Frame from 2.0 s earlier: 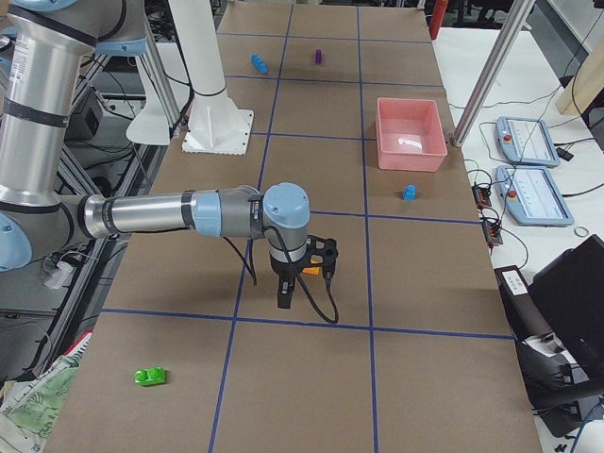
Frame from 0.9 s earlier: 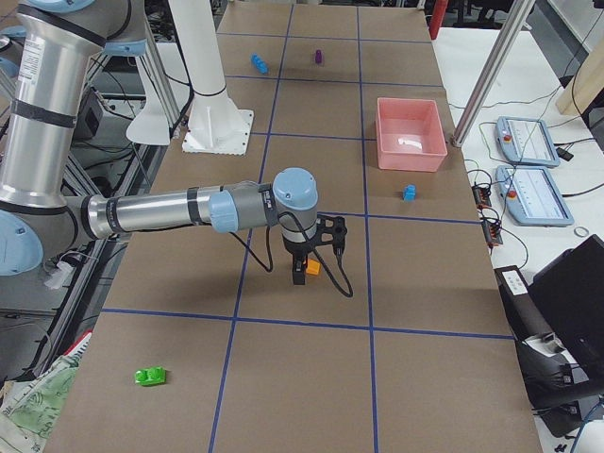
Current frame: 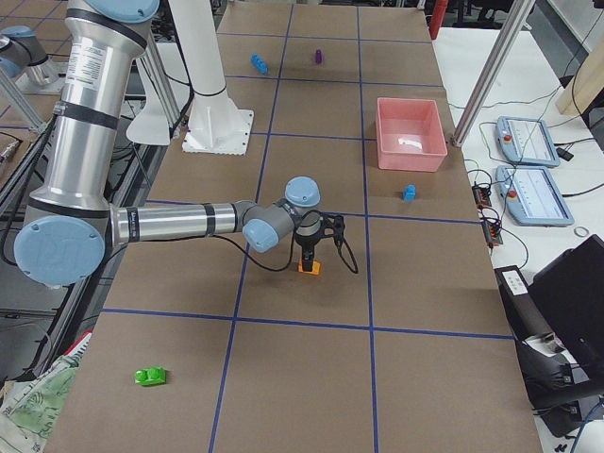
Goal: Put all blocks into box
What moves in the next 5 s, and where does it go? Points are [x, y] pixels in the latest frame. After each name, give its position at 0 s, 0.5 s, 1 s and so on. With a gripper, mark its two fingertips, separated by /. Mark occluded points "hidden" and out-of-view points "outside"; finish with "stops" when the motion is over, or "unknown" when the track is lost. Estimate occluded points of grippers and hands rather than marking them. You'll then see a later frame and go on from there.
orange block: [310, 268] [310, 268] [310, 268] [332, 241] [363, 202] [386, 172] [400, 152] [413, 132] [413, 137] [411, 146] [410, 150]
robot's left gripper: outside outside outside outside outside outside outside outside outside outside outside/[349, 5]
robot's right gripper: [312, 245]/[310, 269] [313, 252]/[310, 273] [310, 259]/[308, 276] [314, 250]/[313, 259] [351, 203]/[351, 211] [397, 162]/[397, 169] [421, 131]/[422, 138] [415, 127]/[416, 133] [413, 129]/[415, 138] [417, 122]/[420, 137] [421, 122]/[424, 138]

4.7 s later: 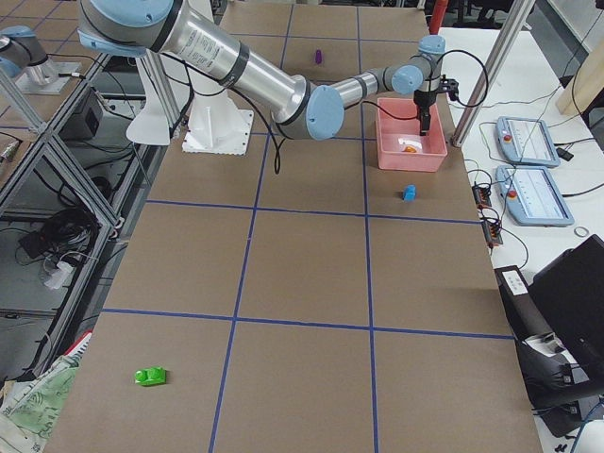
purple block: [318, 57] [318, 57] [318, 57] [318, 57] [318, 57] [318, 57] [318, 57] [320, 55] [322, 52] [328, 52] [335, 53]
robot's left gripper: outside/[345, 0] [354, 8]/[347, 14] [342, 26]/[333, 30] [333, 40]/[320, 45] [328, 45]/[314, 49] [325, 49]/[311, 52] [325, 53]/[310, 56] [322, 58]/[315, 59] [324, 56]/[318, 57] [333, 53]/[329, 56] [346, 58]/[345, 60]
robot's right gripper: [419, 121]/[422, 136] [419, 125]/[422, 142] [408, 136]/[412, 155] [382, 163]/[387, 185] [360, 182]/[366, 205] [358, 183]/[363, 207] [358, 184]/[363, 208] [358, 184]/[363, 208] [359, 185]/[364, 209] [368, 194]/[373, 218] [387, 196]/[394, 220]

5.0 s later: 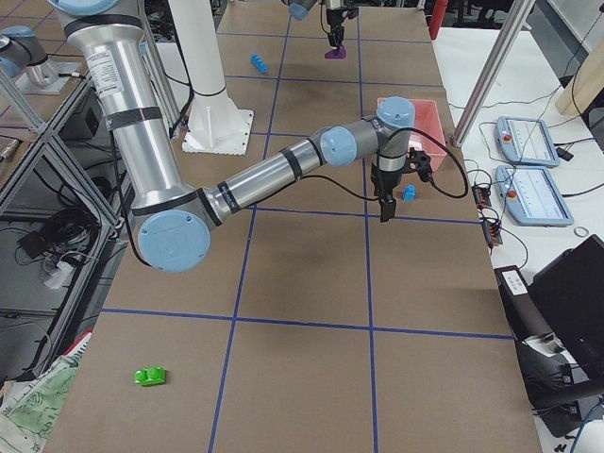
purple block: [335, 53] [369, 70] [393, 88] [394, 103] [393, 111] [391, 120] stops
small blue block: [409, 193] hidden hidden hidden hidden [409, 193] [410, 193] [411, 193] [416, 179] [423, 155] [428, 137]
robot's left gripper: [346, 58]/[345, 60] [374, 68]/[375, 70] [397, 86]/[400, 90] [396, 98]/[398, 103] [395, 88]/[398, 100] [391, 71]/[391, 81] stops
robot's right gripper: [387, 196]/[394, 220] [401, 194]/[408, 216] [400, 193]/[407, 215] [401, 194]/[408, 215] [406, 190]/[411, 210] [409, 177]/[413, 195] [408, 181]/[412, 198] [408, 190]/[410, 197] [425, 181]/[426, 188] [436, 142]/[435, 149] [428, 133]/[428, 139]

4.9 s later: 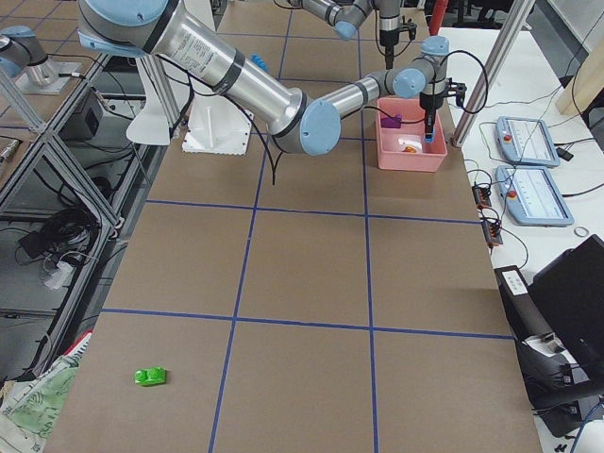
robot's left gripper: [389, 69]/[388, 79] [386, 68]/[386, 77] [372, 61]/[373, 70] [347, 49]/[344, 57] [323, 55]/[316, 63] [296, 59]/[286, 67] [278, 60]/[265, 68] [269, 62]/[256, 70] [266, 65]/[255, 71] [262, 66]/[257, 69] [270, 62]/[266, 65]
robot's right gripper: [429, 133]/[429, 139] [430, 129]/[428, 141] [432, 122]/[431, 139] [417, 125]/[417, 142] [384, 146]/[385, 165] [351, 166]/[352, 186] [324, 180]/[325, 201] [313, 187]/[313, 209] [303, 194]/[303, 216] [302, 197]/[302, 220] [292, 211]/[293, 237]

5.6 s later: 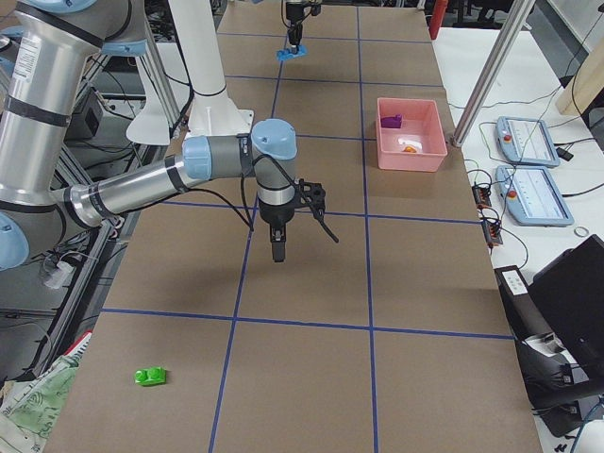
long blue block: [292, 53] [331, 58] [370, 64] [404, 72] [404, 97] [405, 122] [405, 133] stops
robot's left gripper: [303, 54]/[301, 55] [340, 49]/[341, 50] [381, 56]/[384, 58] [411, 75]/[415, 78] [420, 90]/[424, 94] [403, 85]/[408, 96] [376, 46]/[373, 56] [356, 12]/[348, 21] outside/[340, 5] stops
robot's right gripper: [277, 238]/[279, 267] [271, 275]/[273, 306] [255, 284]/[254, 317] [241, 292]/[238, 325] [235, 311]/[230, 344] [218, 316]/[211, 349] [187, 327]/[177, 361] [166, 344]/[158, 379] [154, 354]/[147, 389] [154, 354]/[148, 386] [161, 358]/[156, 385]

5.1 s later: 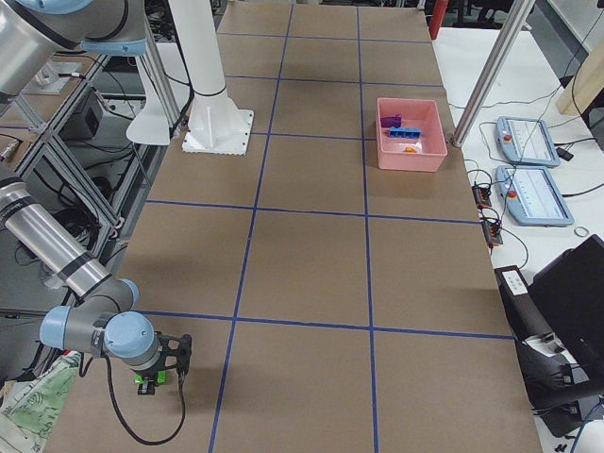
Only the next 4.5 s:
green block: [150, 377] [151, 378] [153, 378] [158, 377] [177, 370] [231, 345] [311, 295] [361, 231] [389, 186] [413, 144]
robot's right gripper: [163, 360]/[159, 386] [159, 365]/[155, 389] [155, 366]/[151, 388] [153, 371]/[151, 383] [171, 364]/[171, 377] [232, 339]/[232, 352] [309, 290]/[312, 302] [366, 221]/[369, 231] [393, 170]/[395, 178] [417, 136]/[418, 143]

